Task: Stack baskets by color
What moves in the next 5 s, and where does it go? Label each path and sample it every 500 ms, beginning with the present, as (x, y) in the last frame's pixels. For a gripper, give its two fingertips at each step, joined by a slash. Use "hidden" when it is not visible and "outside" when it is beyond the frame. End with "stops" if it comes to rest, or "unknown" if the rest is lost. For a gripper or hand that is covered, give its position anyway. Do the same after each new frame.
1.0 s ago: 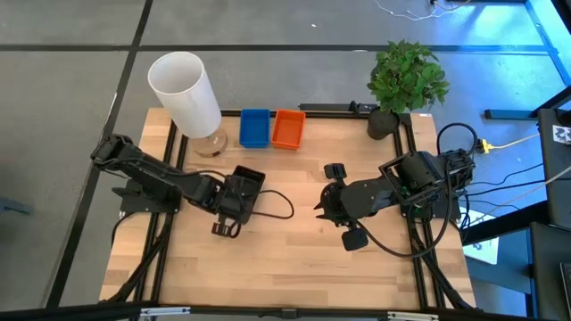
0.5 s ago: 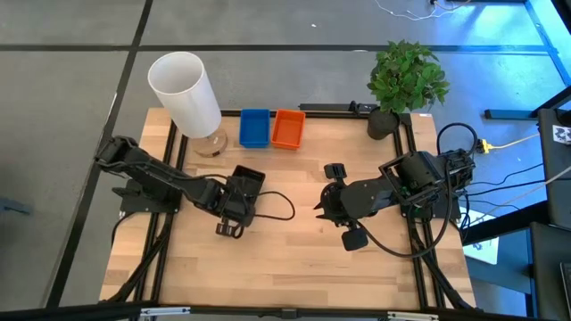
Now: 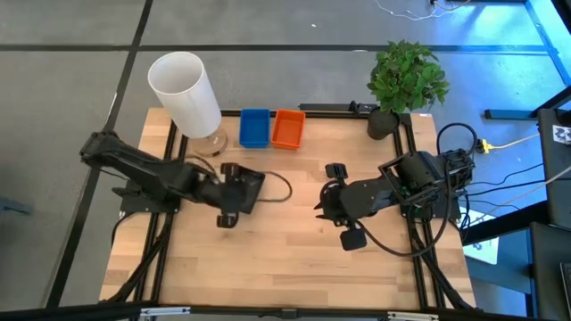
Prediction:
robot's left gripper: (246, 197)/(246, 197) (226, 181)/(226, 181) (208, 177)/(208, 177) (198, 174)/(198, 174) (188, 165)/(188, 165) (193, 168)/(193, 168) (202, 178)/(202, 178) (206, 181)/(206, 181) (213, 189)/(213, 189) (218, 194)/(218, 194) (220, 196)/(220, 196)
robot's right gripper: (317, 216)/(316, 210) (319, 202)/(319, 202) (340, 186)/(340, 186) (368, 171)/(368, 171) (387, 164)/(387, 164) (382, 173)/(382, 173) (379, 181)/(379, 181) (385, 182)/(385, 182) (377, 191)/(377, 191) (364, 202)/(364, 202) (363, 203)/(363, 203)

